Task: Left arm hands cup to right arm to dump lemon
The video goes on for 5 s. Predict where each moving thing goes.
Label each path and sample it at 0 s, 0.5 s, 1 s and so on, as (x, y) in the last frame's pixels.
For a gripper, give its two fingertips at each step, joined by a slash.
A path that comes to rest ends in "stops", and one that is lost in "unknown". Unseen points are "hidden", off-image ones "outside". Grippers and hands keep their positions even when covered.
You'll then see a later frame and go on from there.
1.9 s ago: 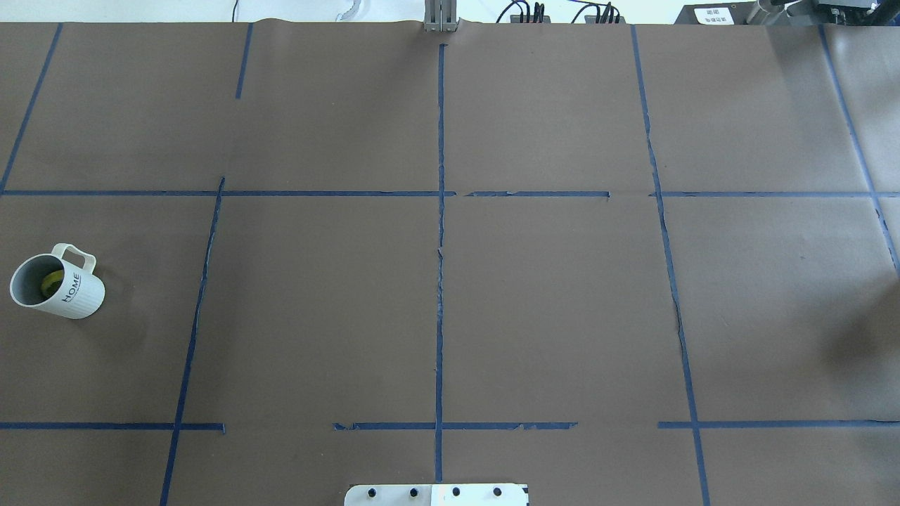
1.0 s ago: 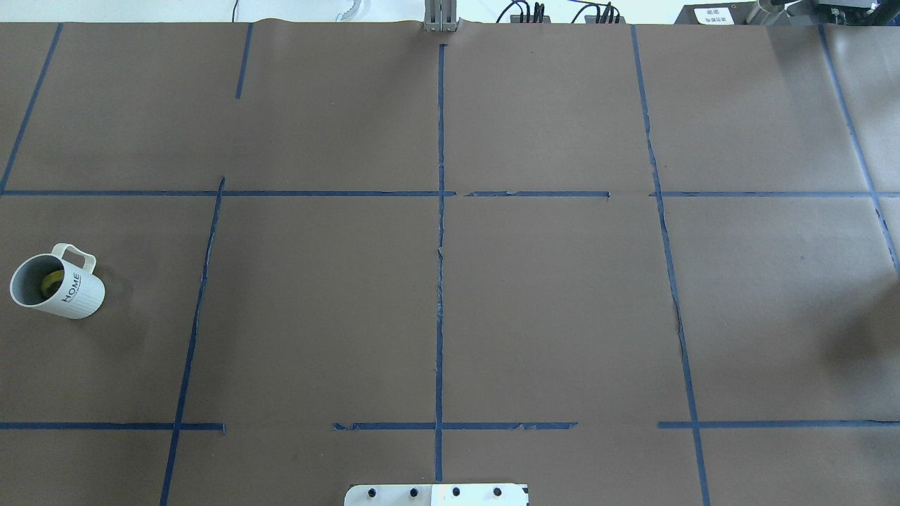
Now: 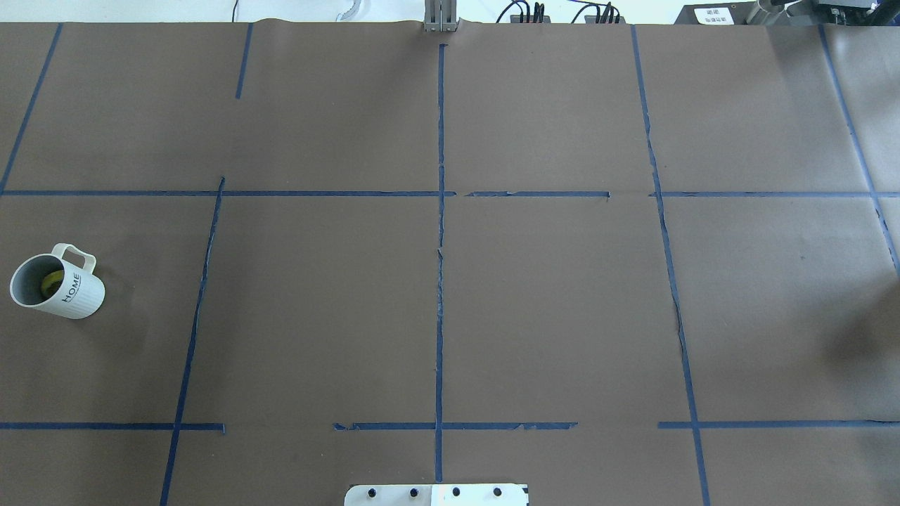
white mug: (59, 284) (59, 284) (65, 279) (83, 263) (100, 248) (151, 227) (277, 203) (369, 199) (412, 204) (456, 209) (478, 216)
yellow lemon: (53, 282) (53, 282) (59, 277) (75, 261) (91, 246) (142, 223) (268, 198) (359, 193) (402, 198) (445, 203) (467, 213)
robot's left gripper: outside outside outside/(16, 274) outside/(40, 281) (34, 270)/(37, 270) (110, 224)/(113, 224) (251, 202)/(253, 202) (345, 201)/(348, 200) (401, 203)/(404, 202) (433, 216)/(436, 215) (455, 231)/(458, 230)
robot's right gripper: outside outside outside outside (862, 253)/outside (712, 203)/(754, 181) (587, 200)/(636, 171) (507, 216)/(561, 184) (475, 249)/(530, 215) (472, 254)/(528, 220) (472, 259)/(527, 223)

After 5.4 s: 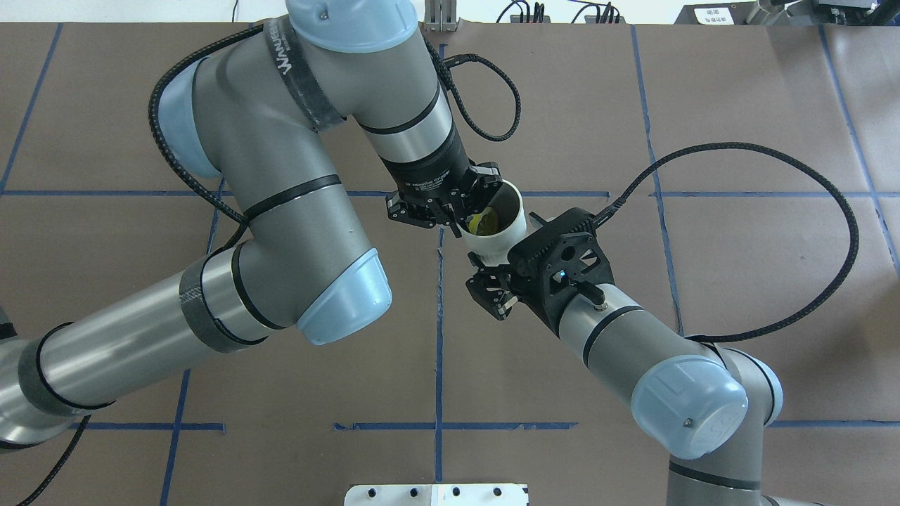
white mug: (494, 222) (499, 226) (498, 227) (540, 222) (653, 195) (765, 165) (845, 160) hidden hidden hidden hidden
yellow lemon: (482, 222) (489, 227) (490, 228) (532, 224) (643, 196) hidden hidden hidden hidden hidden hidden
robot's left gripper: (460, 234)/(463, 234) (466, 238)/(470, 237) (459, 241)/(482, 234) (433, 227)/(504, 204) (414, 224)/(483, 201) (403, 226)/(469, 203) stops
robot's right gripper: (472, 260)/(527, 224) (472, 263)/(527, 227) (477, 262)/(525, 228) (513, 255)/(562, 223) (620, 227)/(675, 207) (719, 197)/(773, 187) (819, 183)/(868, 181) outside outside outside outside

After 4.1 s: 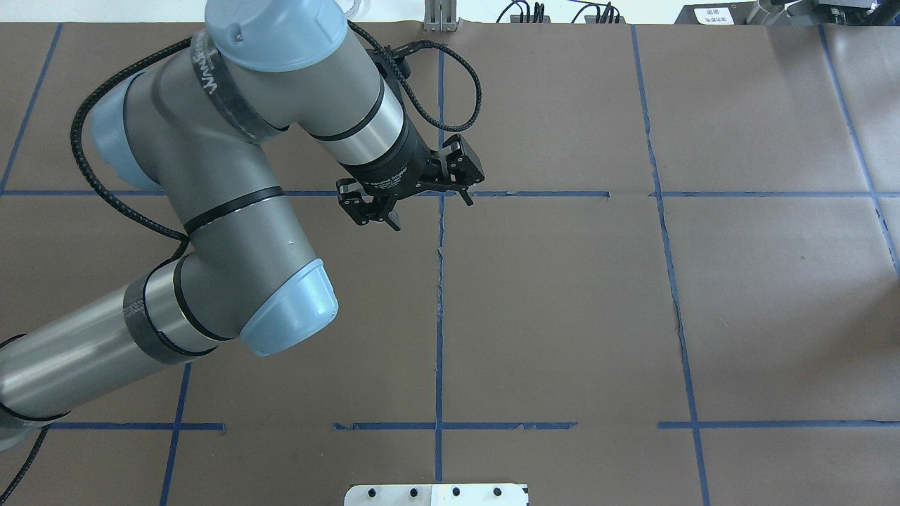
white mug: hidden hidden hidden hidden hidden hidden hidden hidden (890, 44) (768, 54) (630, 100)
robot's left gripper: (400, 226)/(466, 203) (399, 224)/(465, 201) (400, 224)/(466, 201) (400, 224)/(466, 201) (399, 224)/(465, 201) (397, 224)/(464, 201) (393, 223)/(459, 199) (384, 219)/(450, 195) (373, 198)/(438, 173) (369, 184)/(434, 158) (372, 166)/(437, 140)
robot's right gripper: outside outside outside outside outside outside outside outside outside/(881, 76) (748, 15)/(741, 74) (574, 112)/(606, 135)

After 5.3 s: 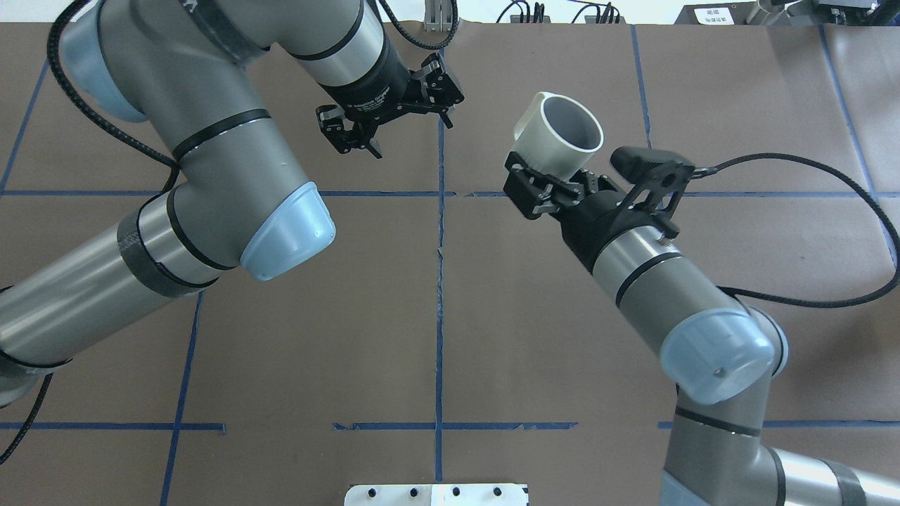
white mug: (555, 136) (511, 177) (487, 193) (484, 195) (484, 195) (485, 195) (486, 196) (485, 195) (427, 174) (311, 163) (184, 184)
robot's left gripper: (380, 152)/(445, 124) (389, 136)/(455, 106) (408, 184)/(473, 157) (421, 200)/(475, 178) (430, 203)/(469, 187) (438, 210)/(472, 197) (454, 204)/(456, 203) (451, 201)/(454, 200) (395, 158)/(398, 157) (269, 170)/(272, 169) (131, 179)/(134, 180)
robot's right gripper: (512, 162)/(560, 166) (471, 219)/(525, 206) (458, 224)/(511, 206) (458, 225)/(511, 205) (459, 224)/(512, 204) (460, 223)/(513, 203) (459, 224)/(513, 203) (457, 237)/(516, 214) (466, 250)/(523, 226) (493, 239)/(548, 216) (568, 178)/(620, 159)

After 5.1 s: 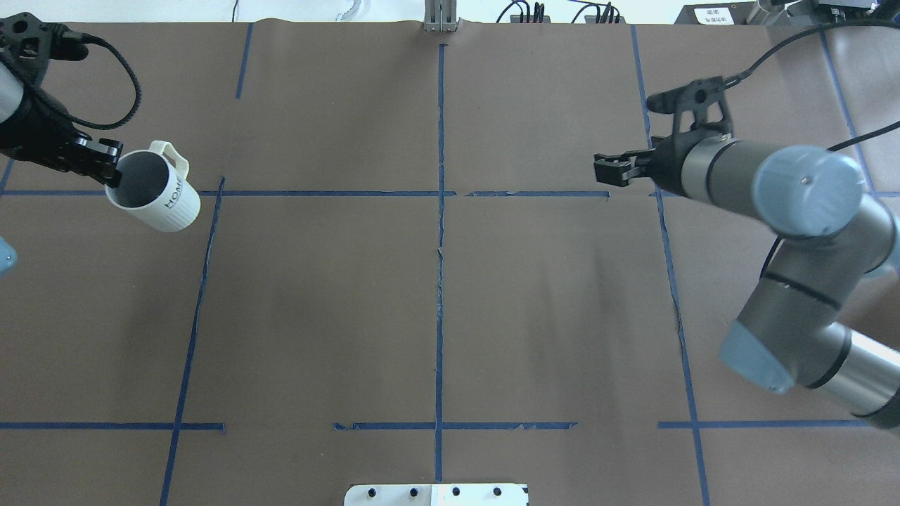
white mug: (155, 188) (120, 216) (86, 244) (61, 260) (60, 261) (63, 267) stops
robot's left gripper: (108, 181)/(110, 181) (46, 204)/(48, 204) (24, 246)/(26, 246) (9, 259)/(11, 259) (10, 259)/(12, 259) (5, 253)/(30, 253) outside outside outside outside outside
robot's right gripper: (594, 166)/(646, 149) (735, 147)/(786, 136) (814, 183)/(870, 171) (834, 200)/(891, 192) (832, 199)/(890, 191) (832, 197)/(890, 189) (859, 205)/outside outside outside outside outside

